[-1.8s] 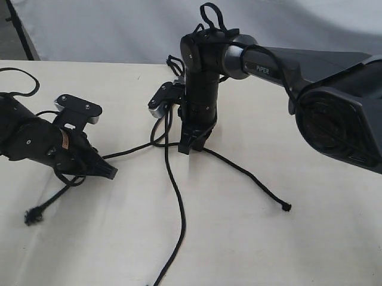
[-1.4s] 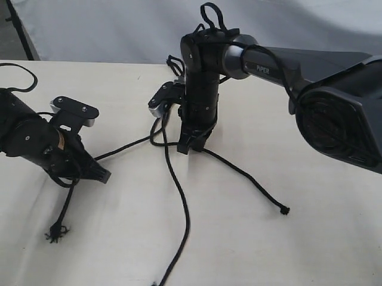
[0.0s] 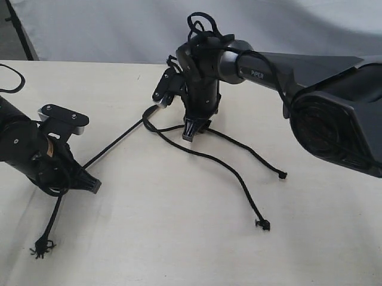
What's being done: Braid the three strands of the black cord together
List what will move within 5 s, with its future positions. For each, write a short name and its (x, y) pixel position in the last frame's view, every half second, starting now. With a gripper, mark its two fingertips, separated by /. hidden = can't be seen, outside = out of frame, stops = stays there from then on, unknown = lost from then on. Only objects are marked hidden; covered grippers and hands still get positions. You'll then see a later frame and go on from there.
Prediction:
black three-strand cord: (164, 145) (164, 144) (164, 144) (159, 152) (155, 159) (155, 159) (155, 159) (155, 159) (155, 159) (155, 159) (146, 157)
robot's left gripper: (69, 182)/(71, 183) (69, 182)/(71, 183) (70, 183)/(72, 184) (71, 184)/(72, 184) (71, 184)/(72, 184) (71, 184)/(72, 184) (50, 181)/(86, 194) (97, 144)/(145, 162) (151, 163)/(195, 190) (160, 186)/(202, 214) (162, 207)/(164, 209)
robot's right gripper: (196, 134)/(205, 116) (182, 103)/(206, 76) (211, 177)/(232, 154) (200, 216)/(205, 207) (142, 229)/(144, 223) (179, 153)/(201, 124) (231, 146)/(258, 127) (232, 135)/(260, 116) (273, 119)/(306, 110) stops

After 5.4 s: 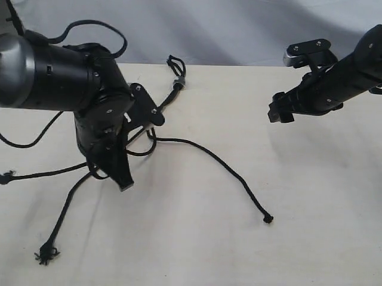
black three-strand cord: (137, 155) (131, 160) (159, 182) (156, 184) stops
robot's left gripper: (102, 158)/(103, 160) (89, 179)/(90, 180) (134, 217)/(135, 218) (132, 212)/(133, 214) (126, 211)/(127, 212) (117, 198)/(135, 219) (72, 163)/(96, 176) (48, 220)/(71, 229) (51, 218)/(74, 226) (59, 224)/(59, 224) (56, 238)/(65, 242)
robot's right gripper: (270, 119)/(304, 111) (269, 118)/(303, 111) (269, 118)/(303, 111) (269, 118)/(303, 111) (269, 118)/(303, 111) (269, 118)/(303, 111) (253, 125)/(286, 122) (149, 182)/(177, 156) (140, 236)/(166, 202) (144, 242)/(168, 206) (145, 242)/(168, 207)

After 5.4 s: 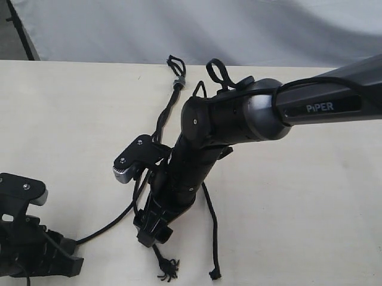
black three-strand cord: (154, 184) (155, 182) (156, 180) (163, 173) (167, 171) (170, 169) (173, 168) (173, 168) (173, 168) (173, 168) (166, 170)
robot's left gripper: (59, 244)/(75, 250) (69, 245)/(70, 246) (69, 245)/(70, 246) (69, 245)/(70, 246) (69, 245)/(70, 246) (69, 245)/(70, 246) (57, 239)/(85, 250) (54, 194)/(94, 204) (149, 154)/(187, 171) (219, 193)/(255, 214) (204, 222)/(206, 224)
robot's right gripper: (145, 243)/(168, 207) (141, 261)/(165, 223) (164, 233)/(164, 232) (207, 164)/(208, 163) (238, 163)/(238, 162) (238, 165)/(240, 161) (221, 151)/(239, 120) (269, 100)/(301, 83) (297, 92)/(334, 82) stops

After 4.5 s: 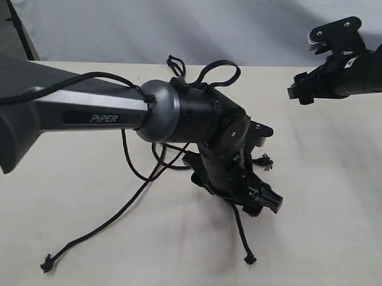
black three-strand cord: (173, 168) (166, 170) (154, 173) (153, 175) (156, 174) (157, 173) (159, 172) (161, 175) (163, 178) stops
robot's left gripper: (219, 193)/(255, 214) (204, 222)/(206, 224) (137, 217)/(139, 219) (141, 215)/(143, 218) (147, 211)/(149, 214) (145, 224)/(147, 227) (132, 252)/(134, 255) (147, 253)/(149, 256) (130, 186)/(131, 189) (132, 251)/(134, 253) (128, 250)/(148, 271)
robot's right gripper: (294, 93)/(331, 82) (294, 92)/(331, 81) (251, 123)/(281, 102) (205, 185)/(229, 161) (212, 191)/(218, 183) (226, 175)/(227, 173) (227, 174)/(227, 173) (226, 172)/(227, 170) (221, 176)/(236, 155) (229, 136)/(251, 113) (243, 129)/(268, 109)

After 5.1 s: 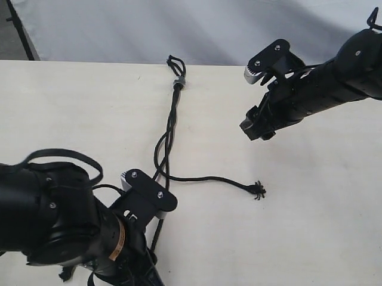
black three-strand cord: (164, 179) (155, 180) (155, 177) (162, 177) (169, 178) (171, 179) (171, 179) (171, 179) (171, 179) (171, 179) (164, 179)
robot's left gripper: (127, 256)/(145, 275) (116, 260)/(117, 262) (84, 207)/(84, 209) (93, 225)/(94, 226) (130, 258)/(138, 275) (105, 234)/(115, 249) (115, 268)/(127, 282) (128, 273)/outside (119, 279)/outside (126, 275)/outside (112, 239)/(121, 253)

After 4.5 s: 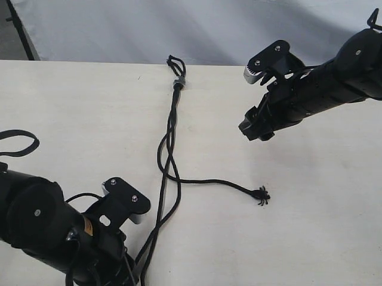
black three-strand cord: (171, 179) (164, 179) (160, 179) (160, 180) (161, 181) (161, 181) (161, 181) (165, 181) (173, 179) stops
robot's left gripper: (126, 275)/outside (112, 239)/(121, 253) (85, 210)/(97, 220) (77, 198)/(107, 223) (4, 136)/(52, 146) (2, 143)/(51, 152) (2, 143)/(51, 152) (3, 144)/(51, 152) (5, 156)/(53, 164) (75, 221)/(107, 250) (98, 238)/(99, 239)
robot's right gripper: (242, 131)/(266, 112) (241, 133)/(266, 114) (241, 133)/(265, 114) (238, 136)/(263, 118) (139, 201)/(166, 176) (85, 254)/(122, 226) (91, 252)/(130, 226) (131, 270)/(165, 239) (172, 250)/(173, 249) stops

